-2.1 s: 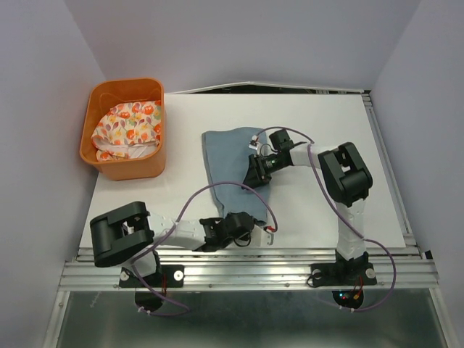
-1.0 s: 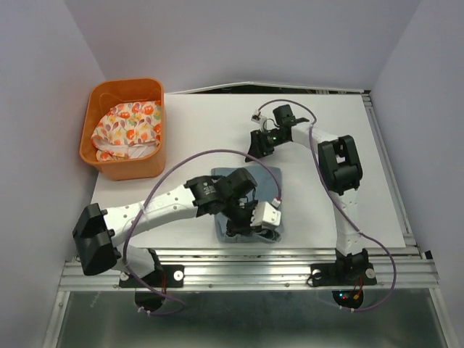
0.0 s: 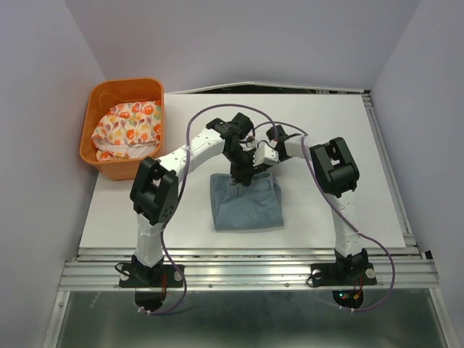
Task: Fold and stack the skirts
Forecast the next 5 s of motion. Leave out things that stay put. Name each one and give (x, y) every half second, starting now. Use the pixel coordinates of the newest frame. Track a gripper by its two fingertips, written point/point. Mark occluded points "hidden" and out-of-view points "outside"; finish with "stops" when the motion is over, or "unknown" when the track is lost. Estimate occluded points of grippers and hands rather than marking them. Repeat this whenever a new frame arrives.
blue denim skirt: (247, 202) (247, 200) (247, 200) (247, 200) (247, 200) (247, 200) (247, 200) (247, 199) (243, 195) (244, 194) (246, 190)
robot's left gripper: (250, 184)/(250, 185) (250, 180)/(250, 182) (245, 157)/(247, 172) (237, 165)/(243, 176) (236, 173)/(242, 183) (235, 180)/(237, 184) (238, 181)/(238, 181) (237, 170)/(237, 170) (236, 172)/(236, 172) (238, 170)/(238, 170) (238, 166)/(238, 166)
robot's right gripper: (243, 185)/(244, 185) (242, 184)/(245, 184) (239, 158)/(249, 156) (251, 150)/(257, 149) (247, 170)/(251, 170) (246, 172)/(249, 172) (244, 174)/(247, 174) (244, 176)/(247, 176) (242, 174)/(247, 174) (259, 142)/(271, 139) (245, 165)/(250, 168)

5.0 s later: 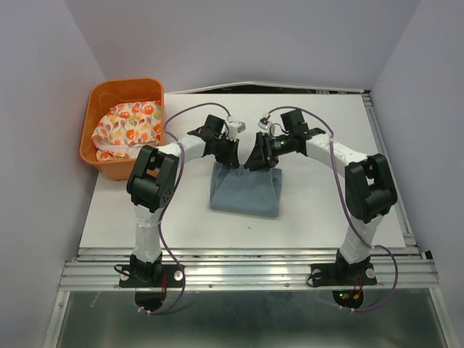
blue denim skirt: (246, 190) (248, 183) (249, 181) (250, 181) (252, 181) (252, 181) (283, 167) (327, 138) (328, 121) (328, 114) (328, 114)
robot's left gripper: (238, 166)/(238, 166) (235, 161)/(235, 161) (228, 150)/(235, 154) (229, 184)/(236, 184) (221, 159)/(231, 164) (183, 135)/(204, 139) (174, 137)/(195, 140) (184, 143)/(203, 149) (181, 142)/(200, 148) (178, 134)/(198, 141) (172, 112)/(194, 119)
robot's right gripper: (245, 165)/(250, 168) (257, 164)/(261, 168) (256, 147)/(262, 150) (258, 183)/(264, 186) (261, 160)/(273, 161) (240, 176)/(261, 169) (265, 174)/(286, 170) (323, 137)/(342, 134) (324, 118)/(343, 115) (330, 97)/(351, 94) (331, 79)/(355, 72)

